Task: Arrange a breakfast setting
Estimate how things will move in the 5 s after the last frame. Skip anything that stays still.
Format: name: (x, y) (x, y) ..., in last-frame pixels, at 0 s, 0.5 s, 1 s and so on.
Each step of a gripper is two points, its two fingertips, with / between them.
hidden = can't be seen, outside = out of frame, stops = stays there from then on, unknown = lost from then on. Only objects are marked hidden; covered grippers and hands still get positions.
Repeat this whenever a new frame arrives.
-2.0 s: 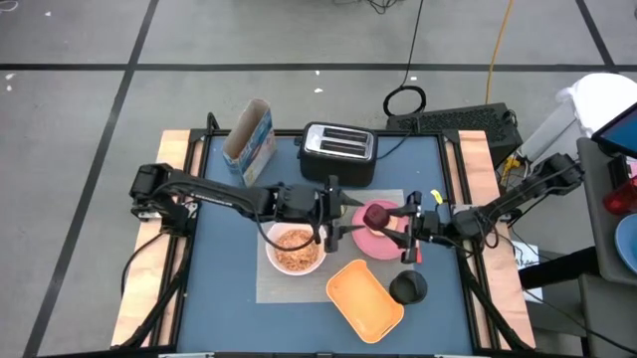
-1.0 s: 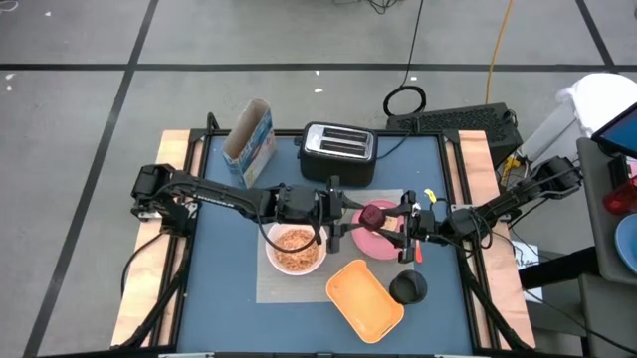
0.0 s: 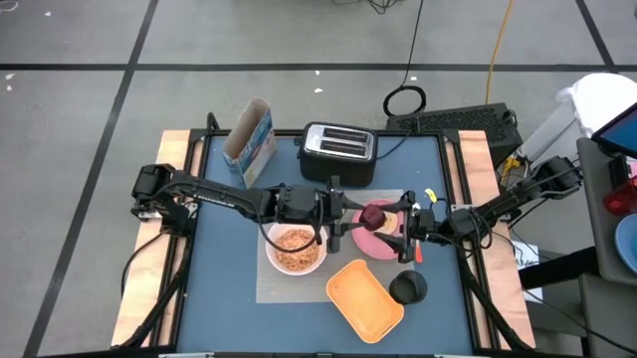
dark red apple: (372, 217) (372, 217) (372, 217) (372, 217) (372, 217) (372, 217) (371, 217) (372, 218) (372, 218) (381, 205) (394, 184)
robot's right gripper: (373, 231)/(375, 207) (377, 230)/(378, 202) (378, 229)/(380, 201) (371, 229)/(374, 200) (369, 225)/(375, 197) (369, 228)/(374, 199) (367, 231)/(372, 203) (366, 229)/(370, 209) (366, 228)/(369, 209) (376, 219)/(381, 200) (386, 190)/(397, 175)

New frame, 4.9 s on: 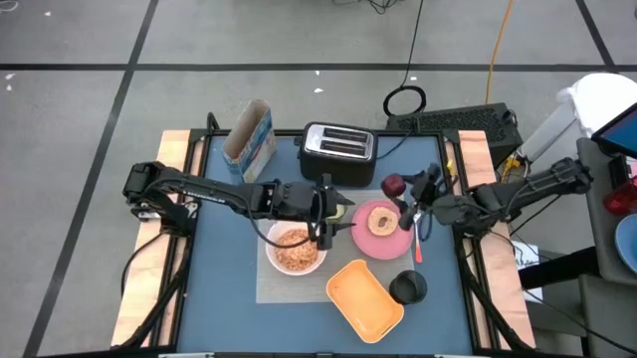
dark red apple: (393, 186) (399, 174) (402, 178) (403, 181) (398, 188) stops
robot's right gripper: (386, 194)/(396, 178) (391, 178)/(403, 167) (393, 181)/(405, 172) (395, 186)/(406, 177) (391, 194)/(401, 183) (394, 195)/(404, 185) (393, 195)/(403, 184) (393, 195)/(404, 184) (391, 197)/(405, 182) (388, 194)/(402, 178) (384, 186)/(398, 171)

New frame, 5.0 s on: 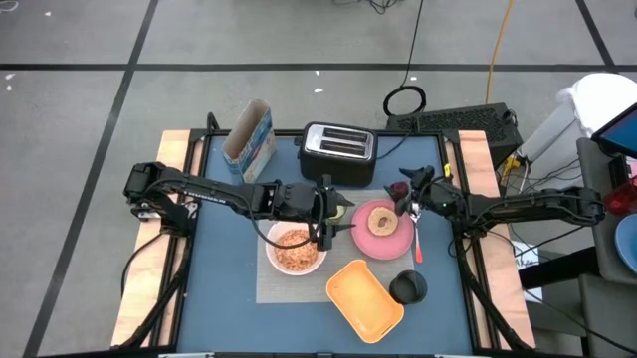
robot's left gripper: (354, 205)/(354, 225) (346, 197)/(346, 218) (291, 178)/(294, 200) (252, 181)/(258, 201) (242, 194)/(246, 212) (235, 187)/(241, 202) (237, 176)/(246, 188) (231, 158)/(242, 169) (242, 169)/(250, 183) (256, 199)/(256, 216) (257, 211)/(254, 229)
robot's right gripper: (384, 186)/(398, 171) (386, 174)/(396, 158) (398, 182)/(401, 162) (402, 191)/(401, 178) (406, 188)/(406, 184) (409, 190)/(409, 189) (408, 190)/(408, 190) (408, 190)/(408, 190) (408, 190)/(408, 190) (408, 190)/(408, 190) (402, 196)/(402, 196)

